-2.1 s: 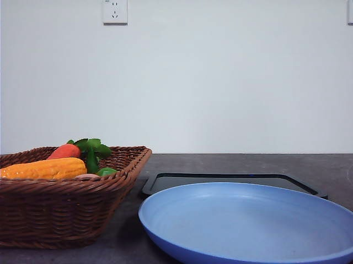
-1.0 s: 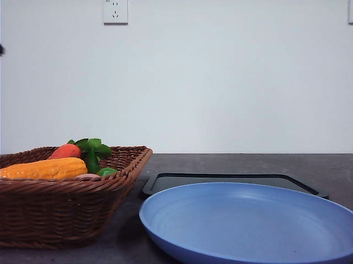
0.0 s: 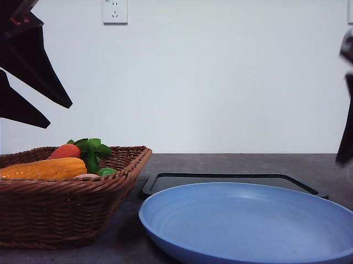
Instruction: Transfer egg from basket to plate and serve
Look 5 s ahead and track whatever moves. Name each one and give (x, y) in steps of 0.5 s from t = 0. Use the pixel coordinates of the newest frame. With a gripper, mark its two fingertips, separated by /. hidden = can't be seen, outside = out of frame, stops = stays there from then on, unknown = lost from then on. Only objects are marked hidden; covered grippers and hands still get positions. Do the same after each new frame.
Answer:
brown egg: (87, 193) (87, 193) (87, 193) (87, 193) (86, 193) (82, 193) (93, 173) (168, 86) (204, 133) (205, 152) (207, 165)
blue plate: (251, 226) (251, 226) (257, 205) (263, 180) (268, 163) (268, 163) (269, 166) (272, 178) (264, 179) (264, 179) (264, 192)
left gripper: (71, 106)/(48, 126) (71, 106)/(48, 126) (83, 125)/(56, 144) (99, 149)/(66, 167) (109, 171)/(72, 187) (104, 190)/(68, 198) (113, 174)/(81, 180) (192, 79)/(153, 97) (231, 137)/(194, 135) (232, 158)/(193, 151) (231, 162)/(194, 155)
right gripper: (339, 163)/(352, 173) (318, 206)/(339, 224) (325, 193)/(342, 210) (339, 167)/(349, 180) (349, 149)/(352, 160) (349, 149)/(352, 160) (349, 152)/(352, 163) (351, 164)/(352, 175) (344, 173)/(352, 183) (343, 172)/(351, 182) (343, 181)/(351, 191)

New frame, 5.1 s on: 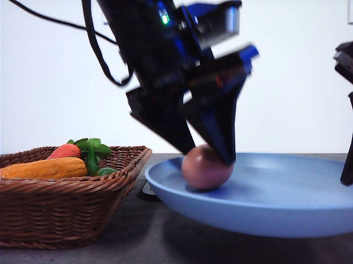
brown egg: (207, 167) (201, 166) (195, 165) (189, 164) (185, 166) (185, 166) (188, 166) (188, 166) (188, 166) stops
blue plate: (264, 194) (249, 187) (234, 180) (224, 176) stops
left gripper: (231, 162)/(194, 156) outside outside outside outside (47, 39)/(43, 40) (26, 71)/(23, 74) outside outside outside outside
right gripper: (343, 183)/(351, 193) (316, 181)/(323, 188) (288, 179)/(295, 184) (276, 162)/(285, 167) (287, 124)/(300, 133) (306, 91)/(314, 95) (317, 90)/(321, 93) (320, 94)/(323, 97) stops

